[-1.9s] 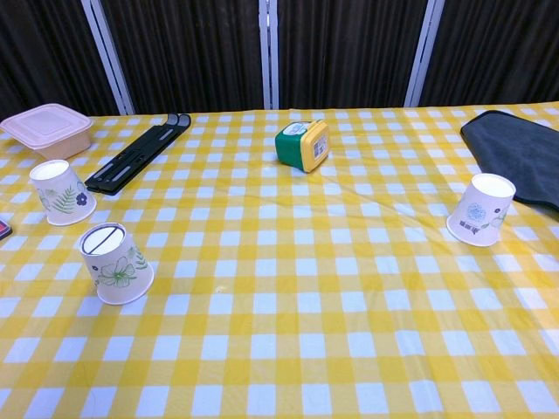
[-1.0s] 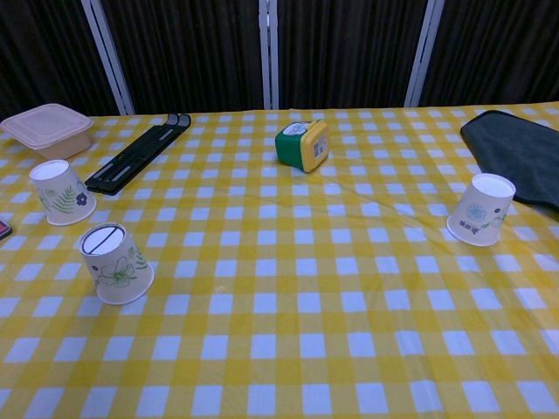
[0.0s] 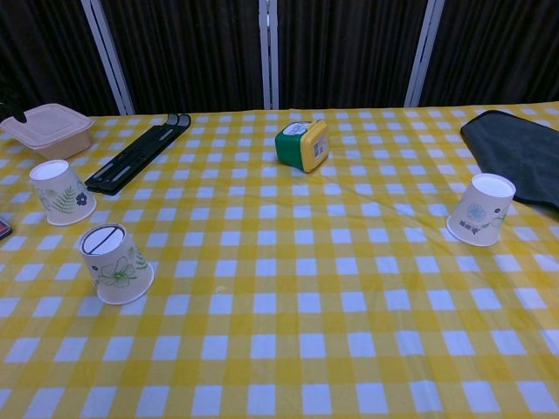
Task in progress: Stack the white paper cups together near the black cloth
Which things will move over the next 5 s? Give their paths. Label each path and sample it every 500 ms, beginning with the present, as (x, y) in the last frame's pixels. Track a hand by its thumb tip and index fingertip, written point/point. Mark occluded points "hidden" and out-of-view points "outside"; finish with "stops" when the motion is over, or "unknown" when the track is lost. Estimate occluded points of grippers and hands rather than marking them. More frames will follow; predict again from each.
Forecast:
white paper cup with fern print: (63, 193) (63, 193) (63, 193) (69, 183) (96, 150) (113, 165) (114, 198) (96, 200) (92, 213) (111, 253) (111, 253)
left robot hand: (0, 160)/(24, 122) (21, 178)/(48, 141) (39, 190)/(66, 156) (51, 178)/(77, 153) (71, 142)/(109, 120) (83, 157)/(124, 125) (85, 189)/(130, 161) (65, 189)/(113, 163) (60, 203)/(108, 177) (54, 236)/(127, 168) (64, 250)/(122, 203)

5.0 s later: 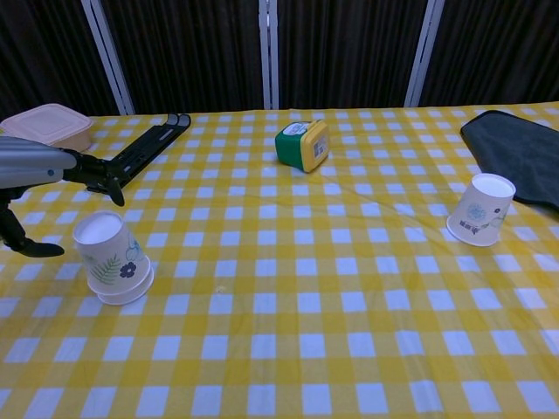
white paper cup with fern print: (111, 253) (111, 260) (138, 212) (232, 184) (317, 183) (352, 196) (357, 201) stops
white paper cup with black line on its base: (116, 264) (115, 268) (142, 219) (235, 190) (319, 189) (352, 203) (356, 208) stops
left robot hand: (65, 251)/(121, 205) (88, 270)/(129, 239) (118, 223)/(155, 193) (214, 193)/(245, 161) (302, 192)/(328, 157) (332, 202)/(368, 146) (252, 158)/(287, 80) (185, 121)/(216, 33) outside outside outside
right robot hand: outside outside outside outside outside outside outside outside outside (421, 195)/(378, 130) (375, 199)/(342, 150)

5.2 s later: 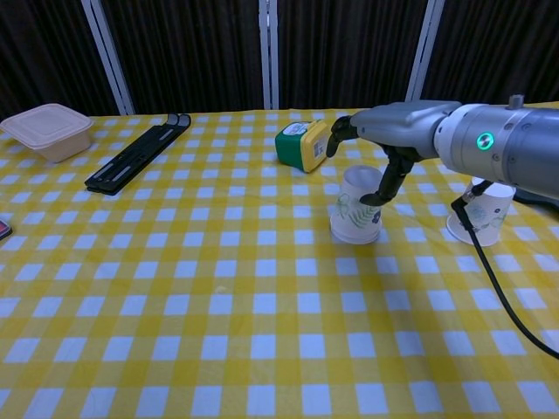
white paper cup with fern print: (357, 201) (357, 201) (356, 197) (391, 135) (474, 117) (510, 139) (507, 153) (501, 148) (503, 163) (496, 186) (485, 201)
white paper cup with black line on its base: (356, 208) (356, 208) (355, 203) (389, 142) (470, 123) (506, 145) (502, 159) (498, 155) (499, 169) (493, 192) (482, 206)
right robot hand: (360, 200)/(329, 156) (375, 210)/(348, 172) (369, 203)/(348, 168) (406, 143)/(383, 101) (490, 123)/(468, 79) (528, 145)/(503, 105) (525, 161)/(499, 122) (518, 155)/(493, 117) (523, 170)/(495, 131) (541, 174)/(507, 133) (557, 161)/(521, 118)

